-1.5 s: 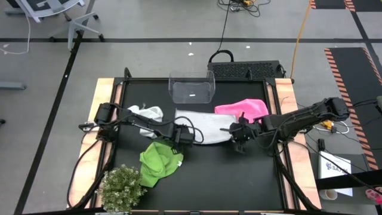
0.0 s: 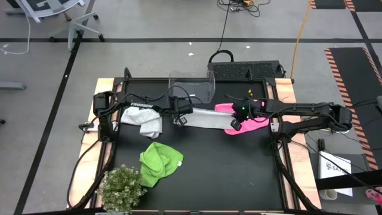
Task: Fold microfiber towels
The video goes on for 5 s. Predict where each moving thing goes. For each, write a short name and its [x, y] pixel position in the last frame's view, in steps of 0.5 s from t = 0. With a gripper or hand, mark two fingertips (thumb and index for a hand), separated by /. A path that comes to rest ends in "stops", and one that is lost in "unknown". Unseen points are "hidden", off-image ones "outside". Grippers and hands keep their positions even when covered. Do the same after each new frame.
white ribbed towel: [206, 118] [205, 118] [204, 118] [203, 118] [203, 120] [202, 124] stops
hand on the right: outside outside outside outside [209, 13]/[212, 17] [158, 11]/[161, 15] outside outside outside outside outside
robot's left gripper: [176, 109]/[177, 109] [176, 101]/[177, 102] [187, 112]/[188, 113] [187, 112]/[187, 112] [184, 119]/[184, 119] [182, 129]/[182, 129] [186, 123]/[186, 123] [186, 122]/[186, 122] [183, 123]/[183, 123] [185, 128]/[185, 128] [183, 125]/[183, 126]
robot's right gripper: [232, 115]/[232, 115] [232, 110]/[233, 108] [222, 114]/[222, 114] [217, 123]/[217, 123] [225, 129]/[225, 129] [226, 129]/[226, 129] [227, 127]/[227, 127] [224, 126]/[224, 126] [228, 128]/[228, 128] [225, 123]/[225, 123] [230, 130]/[231, 129]

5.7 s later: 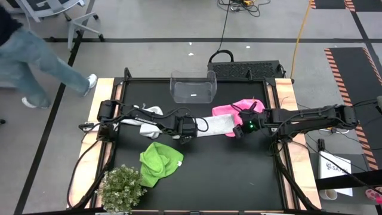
hand on the right: outside outside outside outside [57, 51]/[54, 56] [48, 81]/[55, 85] [8, 90]/[6, 97] outside outside outside outside
robot's right gripper: [233, 131]/[236, 130] [233, 131]/[235, 130] [233, 130]/[235, 129] [234, 132]/[236, 131] [224, 124]/[225, 123] [227, 131]/[230, 129] [228, 127]/[230, 125] [232, 127]/[232, 127] [232, 123]/[232, 123] [227, 122]/[227, 122] [210, 122]/[210, 122]

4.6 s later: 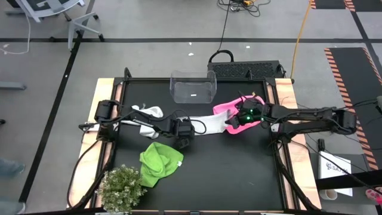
white ribbed towel: [204, 125] [199, 126] [195, 126] [192, 127] [193, 127] [193, 127] [192, 127] [192, 127] [192, 127] [195, 129] [196, 130]
robot's left gripper: [183, 129]/[184, 130] [186, 130]/[187, 131] [188, 129]/[188, 130] [179, 126]/[179, 127] [180, 130]/[181, 131] [184, 132]/[184, 133] [175, 127]/[175, 127] [167, 129]/[167, 129] [174, 129]/[174, 129] [182, 136]/[182, 137] [183, 136]/[183, 137]
robot's right gripper: [224, 122]/[224, 122] [206, 123]/[206, 123] [194, 129]/[194, 129] [193, 128]/[193, 128] stops

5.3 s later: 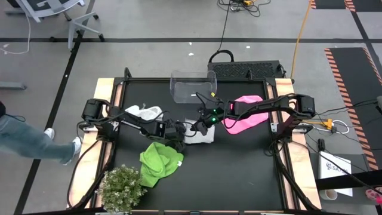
hand on the left: outside outside outside [7, 10]/[2, 5] [55, 3]/[59, 1] [99, 34]/[97, 38] outside outside outside outside outside
robot's left gripper: [182, 136]/[183, 137] [178, 129]/[178, 130] [191, 136]/[191, 136] [189, 136]/[189, 136] [192, 137]/[192, 137] [191, 138]/[191, 138] [191, 138]/[192, 139] [192, 139]/[192, 139] [190, 139]/[190, 139] [190, 129]/[190, 129] [184, 135]/[184, 135]
robot's right gripper: [190, 130]/[192, 127] [195, 134]/[196, 133] [194, 132]/[194, 132] [194, 130]/[194, 130] [193, 135]/[193, 135] [196, 136]/[196, 136] [198, 126]/[198, 126] [193, 131]/[193, 131] [198, 134]/[198, 134] stops

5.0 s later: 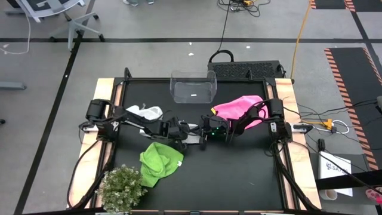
hand on the right: outside outside outside outside outside outside [89, 5]/[93, 7] [61, 37]/[66, 40] outside outside outside
robot's left gripper: [184, 135]/[184, 135] [186, 134]/[186, 134] [188, 136]/[188, 136] [188, 136]/[188, 137] [188, 137]/[188, 137] [188, 131]/[188, 131] [184, 130]/[184, 130] [181, 124]/[181, 125] [184, 137]/[184, 137] [181, 138]/[181, 138] [184, 136]/[185, 136]
robot's right gripper: [198, 133]/[198, 133] [197, 138]/[197, 138] [189, 143]/[189, 143] [191, 141]/[191, 141] [194, 135]/[194, 135] [198, 137]/[198, 137] [198, 137]/[198, 137] [198, 137]/[198, 137] [198, 137]/[198, 137] [197, 137]/[197, 137] [209, 139]/[209, 137]

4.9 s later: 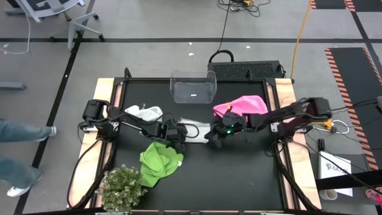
white ribbed towel: [193, 131] [194, 131] [194, 131] [193, 131] [193, 131] [193, 131] [193, 132] [194, 133] [194, 133] [194, 129] [195, 107]
robot's left gripper: [184, 136]/[184, 136] [185, 136]/[185, 136] [185, 136]/[185, 136] [185, 136]/[185, 136] [183, 127]/[183, 127] [177, 125]/[181, 127] [177, 131]/[183, 134] [181, 133]/[187, 136] [184, 134]/[185, 134] [184, 131]/[185, 131] [186, 104]/[186, 104]
robot's right gripper: [205, 138]/[205, 136] [210, 139]/[213, 136] [204, 135]/[207, 132] [203, 133]/[205, 132] [204, 133]/[204, 133] [204, 134]/[204, 134] [203, 134]/[203, 134] [204, 134]/[204, 134] [204, 134]/[204, 134] [203, 131]/[203, 130] [202, 112]/[202, 112]

